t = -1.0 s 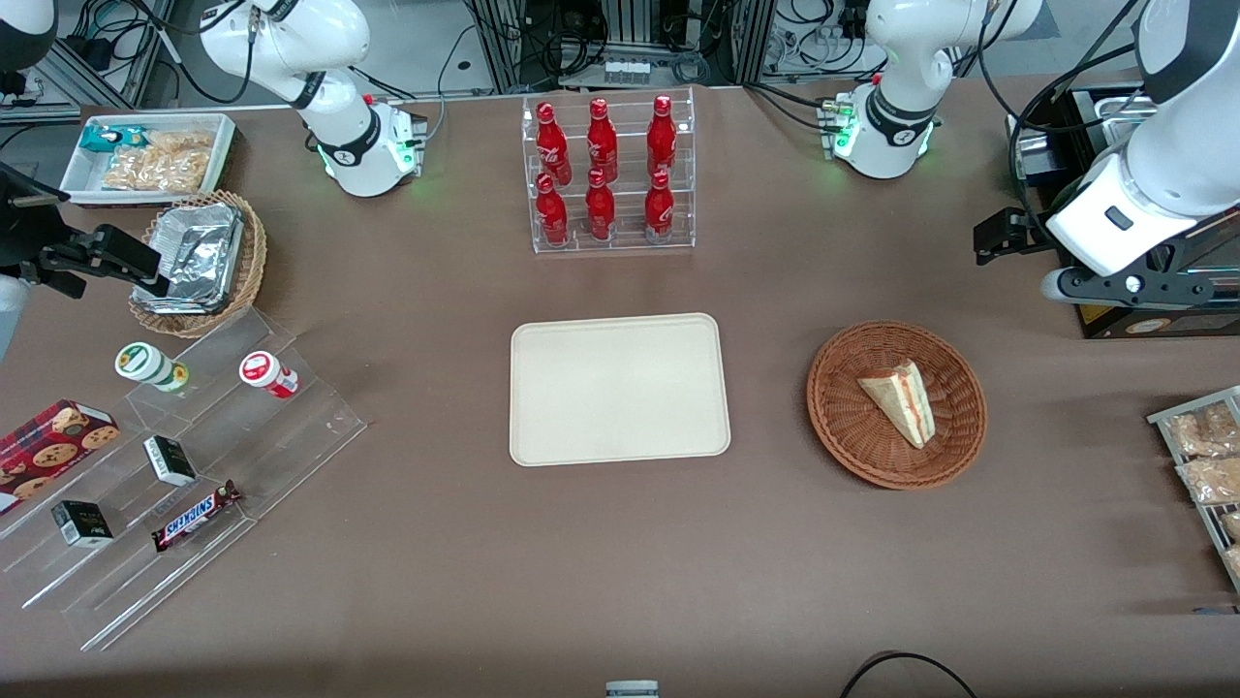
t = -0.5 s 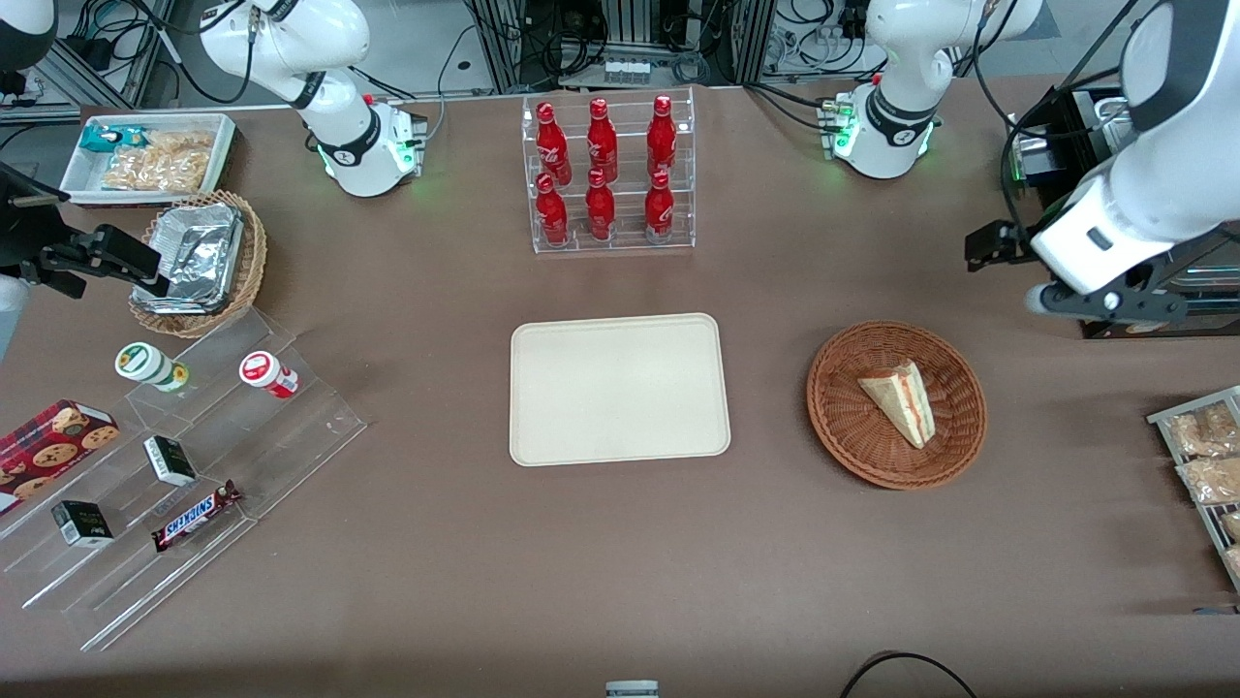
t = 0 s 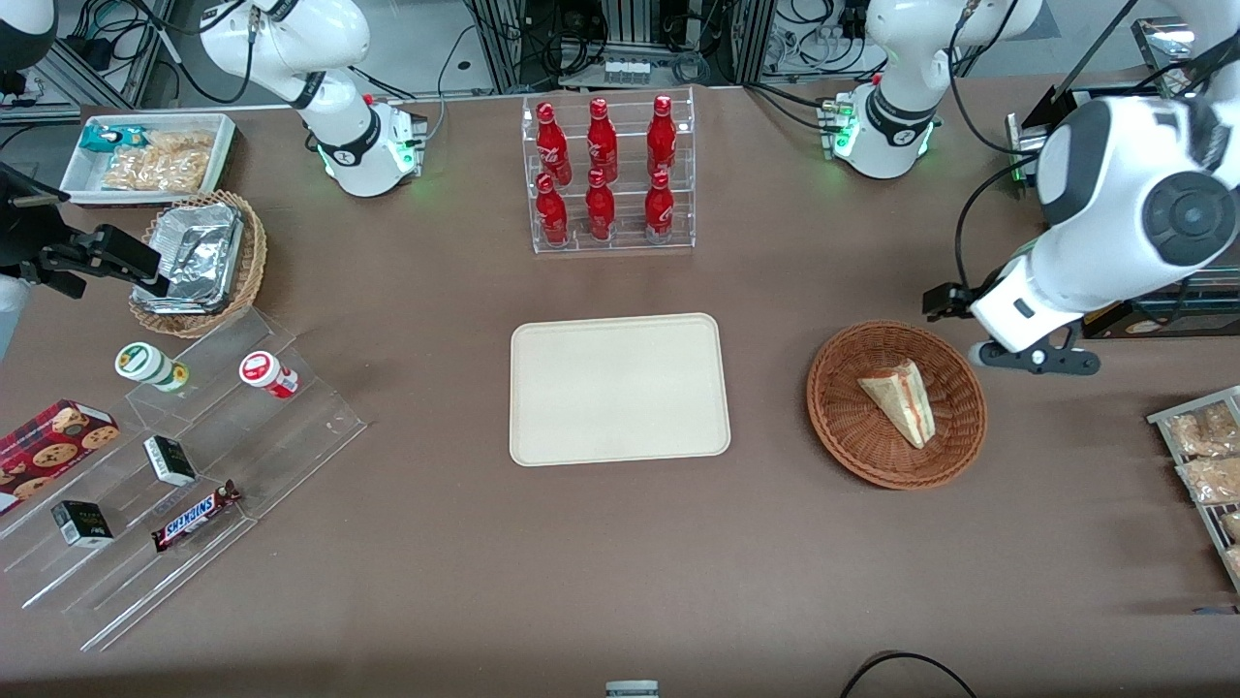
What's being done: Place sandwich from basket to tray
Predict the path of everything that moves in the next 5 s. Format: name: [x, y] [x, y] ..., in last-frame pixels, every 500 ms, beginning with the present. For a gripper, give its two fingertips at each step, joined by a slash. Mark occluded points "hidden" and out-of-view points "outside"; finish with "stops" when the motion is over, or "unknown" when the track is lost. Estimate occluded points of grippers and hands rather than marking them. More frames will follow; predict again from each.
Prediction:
wrapped triangular sandwich: [899, 401] [899, 401] [899, 401] [899, 401] [899, 401] [896, 401] [859, 395] [823, 388] [785, 382] [731, 387] [677, 391]
gripper: [932, 317]/[998, 323] [907, 344]/[966, 346] [901, 365]/[953, 351] [896, 380]/[940, 354] [888, 394]/[927, 364] [879, 396]/[912, 369] [891, 387]/[899, 381] [876, 365]/[884, 362] [782, 350]/[790, 348] [709, 363]/[717, 361] [652, 363]/[660, 361]

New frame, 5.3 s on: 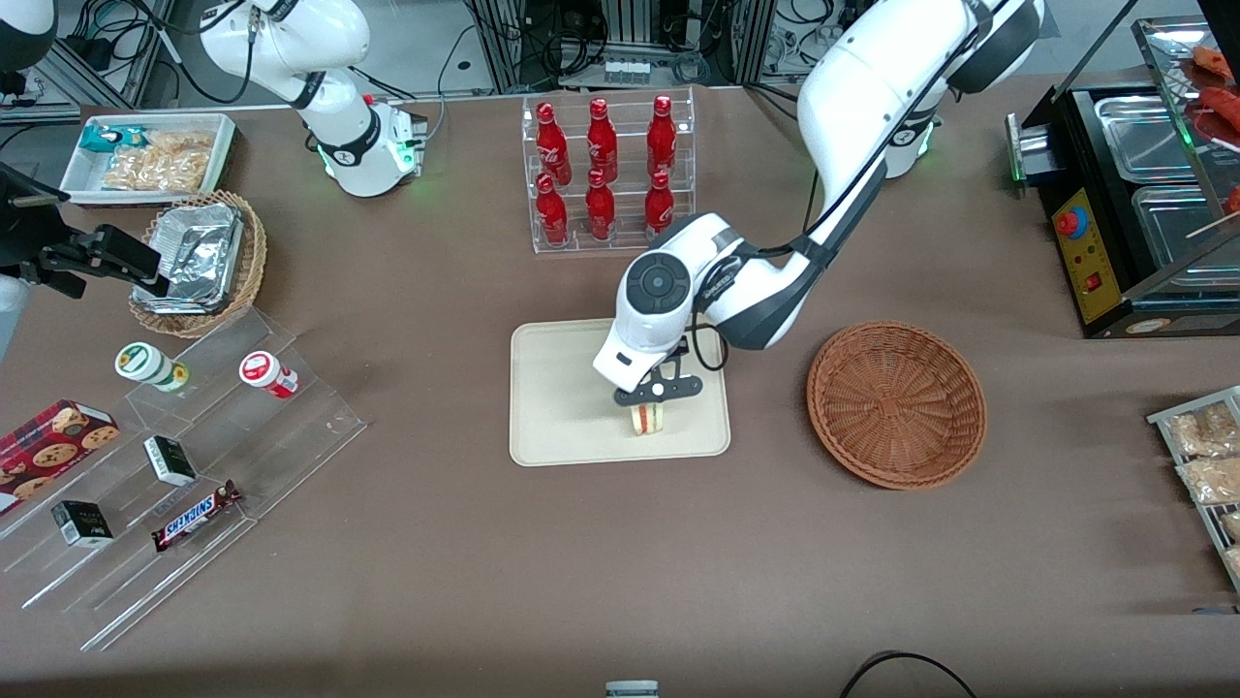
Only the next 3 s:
gripper: [638, 367]/[646, 365] [623, 364]/[631, 363] [611, 367]/[638, 364] [606, 364]/[661, 355] [704, 367]/[763, 346] [801, 373]/[862, 352] [892, 326]/[962, 314]

